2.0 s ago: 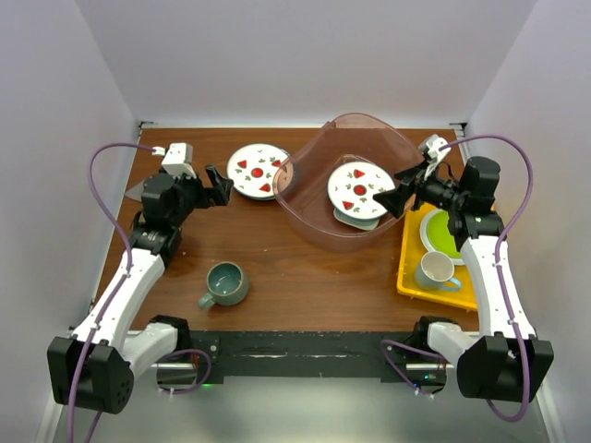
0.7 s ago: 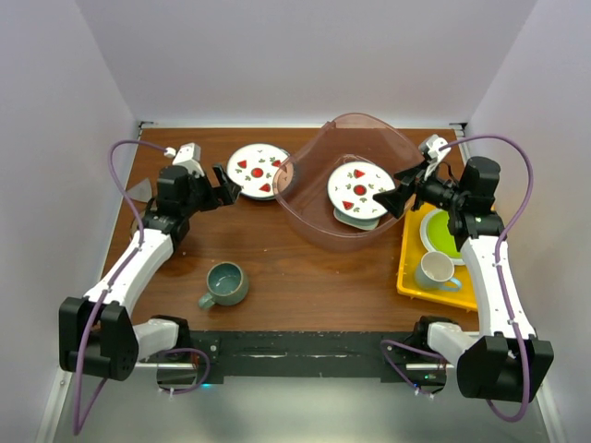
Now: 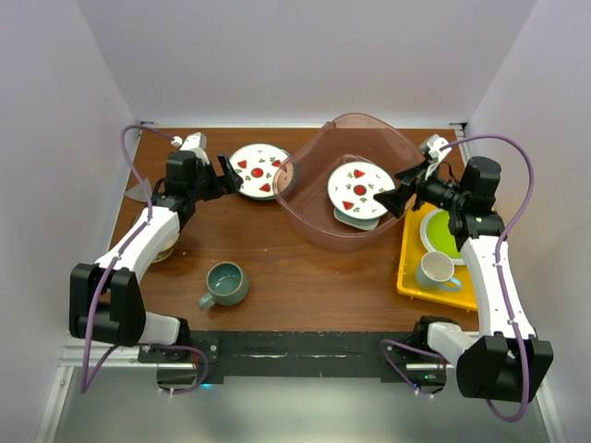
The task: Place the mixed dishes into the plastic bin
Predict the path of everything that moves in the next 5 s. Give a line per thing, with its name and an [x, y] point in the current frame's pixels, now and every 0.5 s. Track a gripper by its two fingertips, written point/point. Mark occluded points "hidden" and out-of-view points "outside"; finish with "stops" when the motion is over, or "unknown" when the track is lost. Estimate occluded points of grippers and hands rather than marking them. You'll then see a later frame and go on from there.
white watermelon-pattern plate with blue rim: [260, 171] [260, 171] [260, 171] [260, 171] [260, 171] [260, 171] [260, 172] [253, 169] [247, 159] [241, 150] [238, 145]
robot's left gripper: [214, 187]/[241, 180] [215, 188]/[242, 181] [215, 188]/[242, 181] [222, 183]/[247, 177] [227, 182]/[245, 177] [230, 180]/[238, 177] [230, 176]/[231, 176] [219, 166]/[219, 166] [211, 157]/[212, 157] [205, 147]/[206, 147] [200, 143]/[200, 143]

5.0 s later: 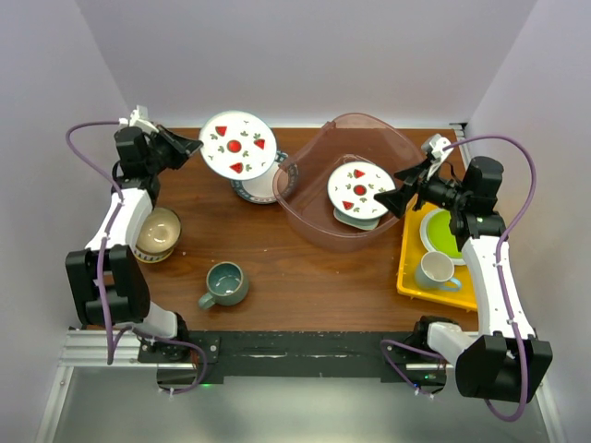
white watermelon-pattern plate with blue rim: [237, 145] [235, 139] [235, 136] [235, 134] [237, 133] [258, 142] [271, 159] [295, 160] [330, 162] [353, 173] [360, 181]
robot's left gripper: [200, 143]/[200, 142] [196, 136]/[196, 136] [194, 132]/[194, 131] [193, 130]/[194, 130] [194, 127]/[194, 126] [212, 128]/[213, 128] [227, 140]/[227, 140] [228, 145]/[235, 139] [198, 171]/[220, 169] [193, 181]/[217, 181] [192, 181]/[217, 181]
robot's right gripper: [375, 195]/[394, 174] [375, 194]/[394, 174] [375, 195]/[393, 175] [374, 196]/[391, 175] [364, 197]/[379, 176] [313, 178]/[329, 164] [293, 165]/[294, 165] [322, 156]/[323, 157] [354, 162]/[356, 162] [379, 175]/[381, 174] [382, 181]/[384, 181]

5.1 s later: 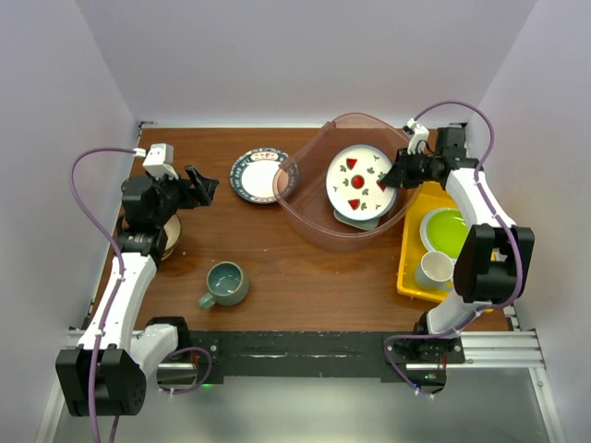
robot's left gripper: [192, 181]/[217, 181] [191, 181]/[217, 180] [191, 181]/[216, 180] [191, 181]/[216, 180] [190, 181]/[216, 180] [188, 181]/[216, 181] [194, 187]/[221, 185] [204, 197]/[228, 192] [214, 196]/[239, 188] [227, 189]/[243, 182] [232, 179]/[242, 175]
robot's right gripper: [382, 183]/[384, 182] [384, 182]/[386, 182] [382, 179]/[393, 178] [380, 175]/[399, 173] [388, 174]/[413, 169] [390, 171]/[415, 163] [375, 195]/[396, 179] stops

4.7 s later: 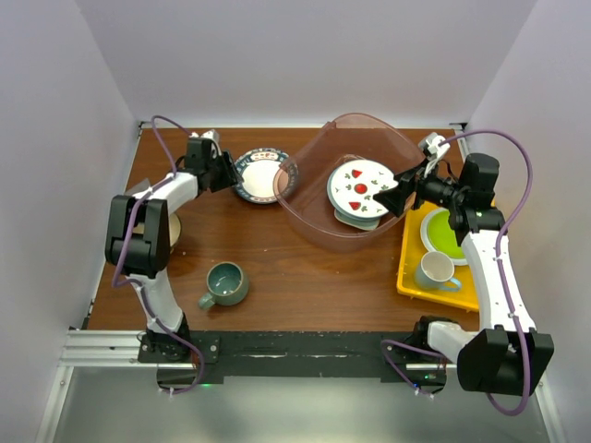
white plate with green lettered rim: [263, 175] [263, 175] [263, 175] [265, 175] [263, 175] [247, 161] [230, 147] [238, 153] [273, 166] [307, 180] [328, 187]
robot's left gripper: [230, 184]/[242, 180] [232, 179]/[242, 175] [233, 179]/[244, 176] [236, 180]/[245, 177] [237, 178]/[238, 177] [213, 161]/[214, 160] [193, 146]/[193, 145] [196, 159]/[196, 158] [239, 169]/[240, 169] [268, 176]/[269, 176] [295, 183]/[296, 182]
robot's right gripper: [374, 195]/[394, 177] [374, 196]/[394, 178] [374, 196]/[394, 178] [375, 196]/[394, 178] [375, 196]/[394, 178] [375, 196]/[395, 178] [375, 197]/[394, 179] [373, 199]/[390, 180] [372, 196]/[386, 181] [370, 190]/[383, 183] [363, 187]/[373, 185]

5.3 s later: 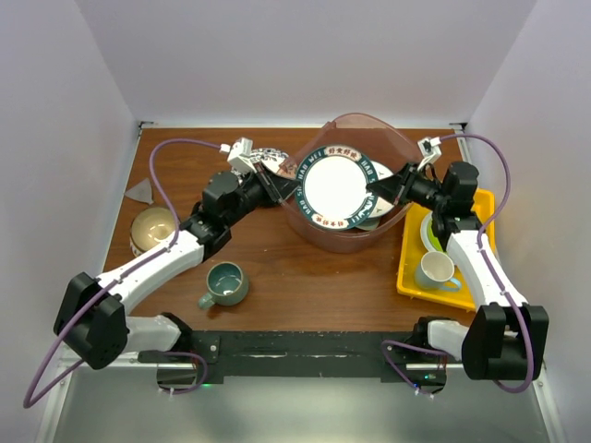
white plate with green lettered rim: [336, 186] [338, 194] [343, 189] [348, 186] [351, 191] [353, 195] [355, 190] [361, 178] [365, 180] [367, 182] [373, 183]
robot's left gripper: [298, 182]/[299, 182] [270, 170]/[295, 175] [209, 181]/[245, 190] [199, 191]/[235, 199] stops
robot's right gripper: [368, 185]/[368, 185] [370, 188]/[370, 188] [373, 181]/[373, 181] [377, 172]/[377, 172] [377, 178]/[377, 178] [378, 182]/[378, 182] [378, 175]/[378, 175] [388, 165]/[388, 165] [391, 168]/[393, 168] [385, 168]/[395, 167] [384, 171]/[403, 169]

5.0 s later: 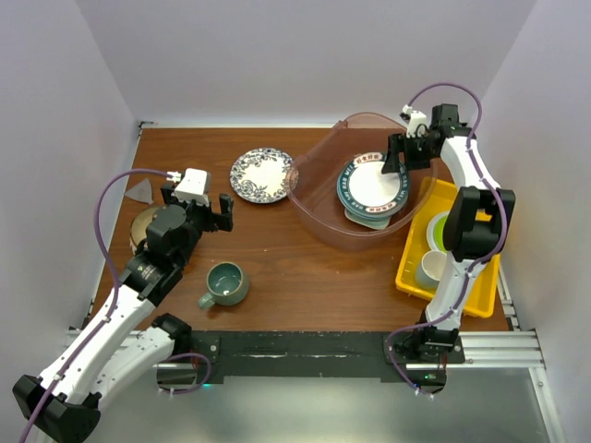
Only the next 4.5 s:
robot's left gripper: [195, 192]/[231, 200] [195, 192]/[231, 200] [196, 193]/[231, 199] [208, 196]/[239, 197] [226, 196]/[252, 186] [229, 203]/[249, 189] [228, 203]/[247, 189] [229, 202]/[246, 189] [233, 198]/[247, 186] [241, 192]/[246, 185]
robot's right gripper: [384, 172]/[404, 169] [398, 169]/[423, 163] [388, 185]/[410, 175] [380, 197]/[401, 181] stops

